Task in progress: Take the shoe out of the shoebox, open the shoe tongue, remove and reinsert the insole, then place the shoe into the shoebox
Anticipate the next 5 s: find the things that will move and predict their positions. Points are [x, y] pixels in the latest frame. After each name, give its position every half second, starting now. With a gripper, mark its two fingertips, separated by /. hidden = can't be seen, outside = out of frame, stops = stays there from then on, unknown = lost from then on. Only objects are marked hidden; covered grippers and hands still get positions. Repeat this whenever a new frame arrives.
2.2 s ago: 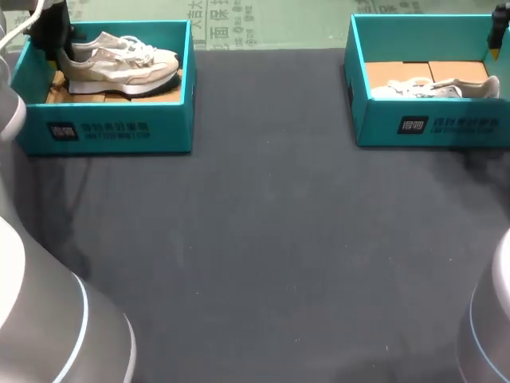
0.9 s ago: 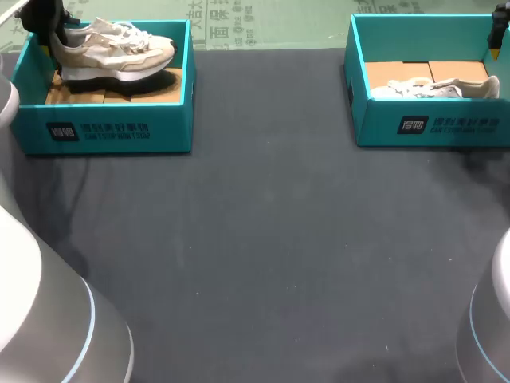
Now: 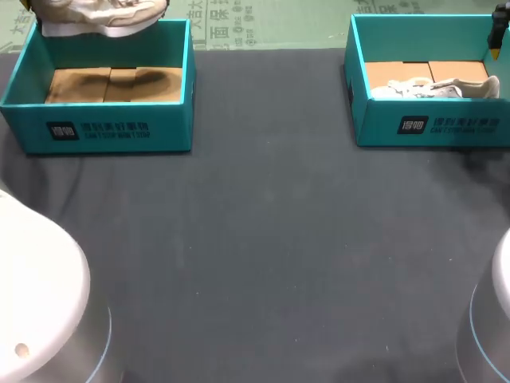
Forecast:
beige and white sneaker: [101, 8] [89, 2] [77, 7] [83, 30] [110, 73] [155, 130] [189, 181] [218, 199] [250, 216] [278, 229] [290, 237]
robot's left gripper: [36, 4]/[29, 3] outside outside outside [19, 78]/[8, 76] [58, 115]/[47, 114] [108, 165]/[98, 162] [138, 181]/[129, 179] [170, 203]/[161, 201] [206, 217]/[198, 215] [221, 226]/[213, 225]

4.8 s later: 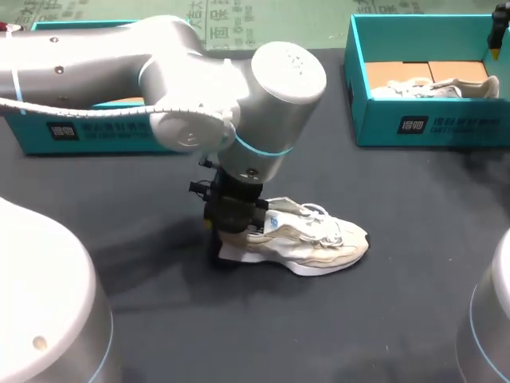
robot's left gripper: [219, 224]/[211, 222] [222, 224]/[214, 223] [226, 228]/[203, 223] [230, 207]/[183, 209] [198, 186]/[150, 203] [184, 186]/[143, 213] [171, 179]/[143, 212] [175, 196]/[155, 229] [175, 201]/[162, 235] [177, 212]/[170, 244] [182, 212]/[178, 246]

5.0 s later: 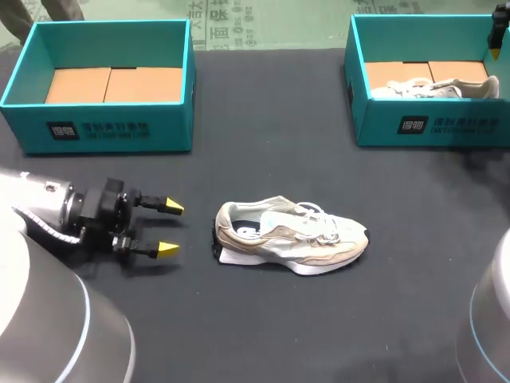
robot's left gripper: [182, 212]/[178, 246] [196, 211]/[192, 245] [211, 213]/[209, 247] [222, 214]/[219, 248] [229, 214]/[226, 247] [235, 216]/[230, 249] [242, 217]/[237, 250] [246, 219]/[241, 252] [252, 223]/[249, 256] stops

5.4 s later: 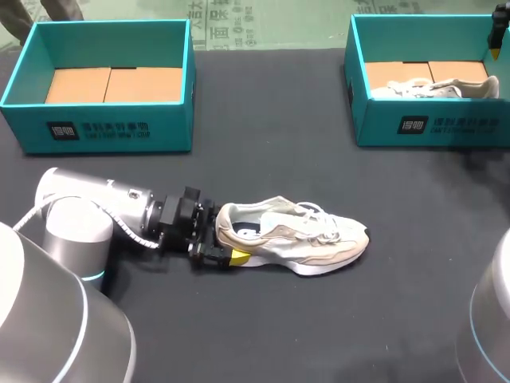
robot's right gripper: [497, 56]/outside [492, 56]/outside [432, 71]/[479, 75] [424, 78]/[472, 82] [371, 113]/[419, 117] [353, 133]/[401, 140] [312, 163]/[360, 168] [273, 194]/[320, 194] [253, 206]/[298, 204] [249, 220]/[293, 214] [256, 225]/[298, 216]

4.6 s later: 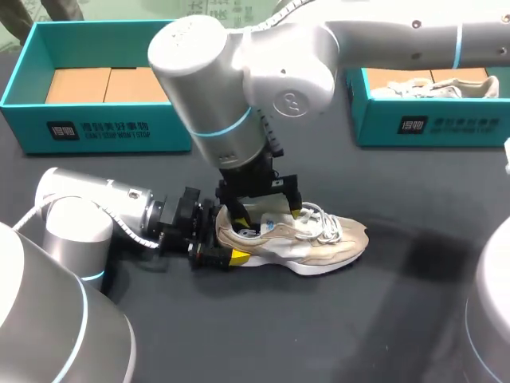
robot's right gripper: [250, 222]/[293, 215] [258, 226]/[299, 216] [264, 232]/[304, 220] [277, 228]/[318, 217] [287, 221]/[321, 217] [292, 222]/[313, 221] [305, 218]/[308, 218] [341, 213]/[344, 213] [361, 221]/[364, 221] [359, 221]/[377, 227] [356, 200]/[384, 206]

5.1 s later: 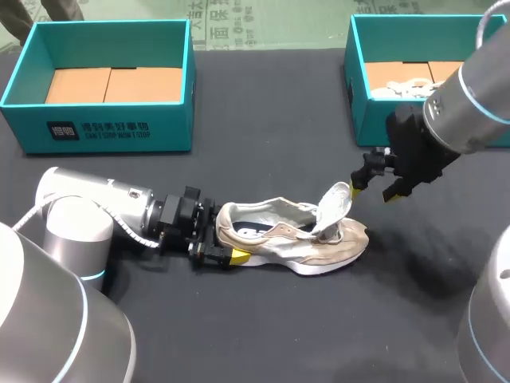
robot's right gripper: [352, 193]/[383, 197] [327, 163]/[351, 156] [293, 155]/[295, 154] [279, 160]/[280, 159] [262, 192]/[262, 191] [256, 203]/[256, 202] [257, 221]/[257, 220] [254, 229]/[254, 228] [265, 235]/[265, 234] [283, 234]/[283, 233] [286, 240]/[286, 230]

